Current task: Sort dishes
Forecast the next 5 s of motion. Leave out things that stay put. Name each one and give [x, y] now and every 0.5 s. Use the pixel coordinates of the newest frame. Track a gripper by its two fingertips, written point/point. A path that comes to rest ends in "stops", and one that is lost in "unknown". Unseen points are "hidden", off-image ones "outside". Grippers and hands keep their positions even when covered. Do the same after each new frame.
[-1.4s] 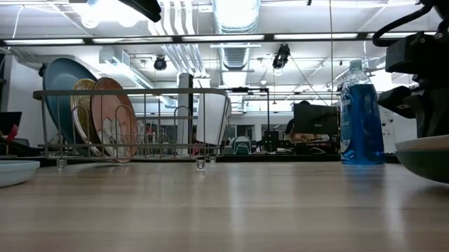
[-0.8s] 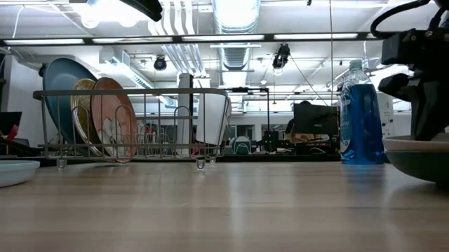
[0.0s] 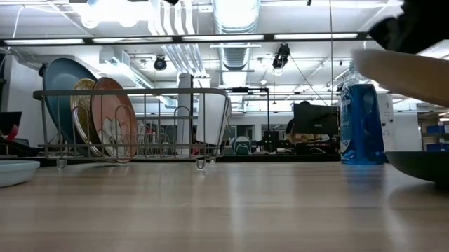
beige plate: [423, 78] [357, 57] [291, 36] [248, 22] [240, 19] [223, 10] [182, 0] [147, 32] [132, 70] [137, 78] [141, 87]
robot's left gripper: [177, 2]/outside [195, 21]/[203, 9] [206, 23]/[217, 2] [210, 30]/[222, 15] [212, 29]/[213, 28] [196, 18]/[198, 17] [161, 4]/[162, 4] [128, 37]/[129, 37] [112, 68]/[114, 68] [122, 80]/[124, 80] [132, 85]/[134, 85]
robot's right gripper: [384, 68]/[384, 68] [312, 5]/[312, 5] outside outside outside outside [301, 11]/[310, 6] [317, 8]/[325, 9] [316, 14]/[322, 14] [316, 16]/[321, 16] [317, 17]/[321, 17]

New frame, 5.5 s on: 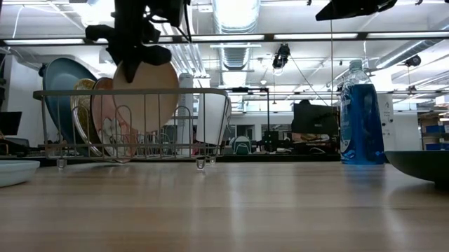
beige plate: [146, 95] [150, 90] [157, 65] [165, 41] [177, 7] [185, 24] [207, 6] [162, 6] [138, 39] [144, 54] [153, 49]
robot's left gripper: [127, 82]/[129, 83] [132, 78]/[133, 79] [128, 81]/[130, 81] [136, 56]/[137, 57] outside outside outside outside [110, 45]/[112, 45] [127, 53]/[128, 53] [133, 50]/[134, 50]
robot's right gripper: [316, 18]/[321, 18] [317, 19]/[321, 18] [317, 20]/[321, 19] [311, 10]/[314, 11] outside outside outside outside/[287, 8] outside/[275, 7] [226, 28]/[226, 34] [198, 32]/[198, 36]

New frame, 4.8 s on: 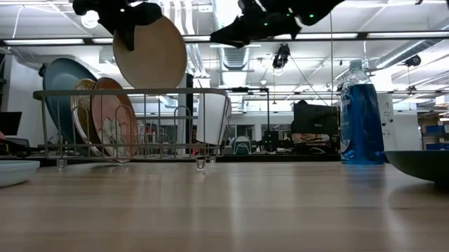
beige plate: [149, 52] [159, 45] [166, 42] [177, 51] [176, 61] [159, 76] [150, 93] [148, 98] [143, 112] [148, 114] [144, 112]
robot's left gripper: [130, 52]/[131, 52] [138, 46]/[140, 46] [140, 41]/[146, 42] [132, 28]/[143, 30] outside outside outside outside stops
robot's right gripper: [208, 35]/[208, 38] [188, 37]/[189, 40] [176, 32]/[176, 33] [184, 30]/[184, 30] [186, 29]/[186, 29] [159, 45]/[159, 45] [154, 58]/[154, 58] [150, 70]/[150, 70] [150, 76]/[149, 71] [150, 76]/[148, 69] [150, 78]/[149, 73]

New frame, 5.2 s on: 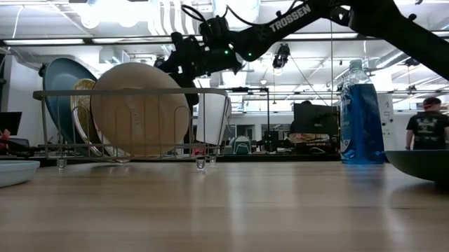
beige plate: [140, 110] [140, 110] [140, 110] [140, 110] [139, 109] [141, 100] [154, 71] [149, 53] [140, 76] [136, 80] [132, 83]
robot's right gripper: [150, 77]/[149, 71] [175, 35]/[172, 36] [167, 40]/[165, 47] [146, 66]/[149, 73] [136, 65]/[140, 71] [136, 55]/[136, 56] [144, 31]/[144, 31] [146, 12]/[146, 12] [146, 35]/[146, 35] [137, 35]/[137, 35] [129, 42]/[129, 42]

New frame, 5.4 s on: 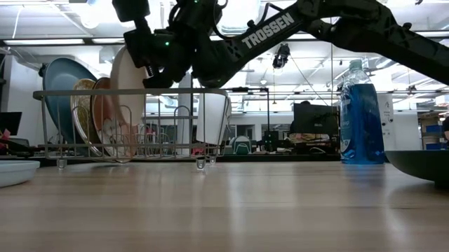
beige plate: [129, 85] [127, 99] [125, 106] [125, 109] [126, 111] [128, 114] [130, 122] stops
robot's right gripper: [128, 45]/[128, 45] [130, 59]/[130, 59] [126, 66]/[127, 68] [123, 61]/[130, 72] [119, 61]/[134, 73] [116, 61]/[137, 74] [119, 76]/[144, 89] [122, 66]/[149, 77] [150, 40]/[173, 42] [222, 32]/[236, 35] [318, 33]/[325, 54]

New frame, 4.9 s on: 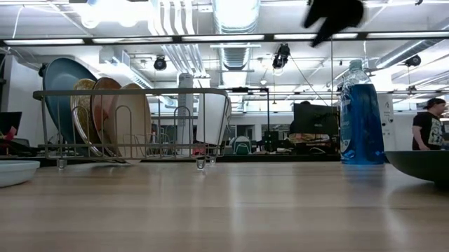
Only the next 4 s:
dark green plate: [448, 168] [448, 168] [448, 168] [448, 168] [446, 166] [402, 115] [331, 33] hidden hidden
robot's right gripper: [296, 29]/[304, 44] [426, 47]/[397, 75] outside outside outside outside outside outside outside

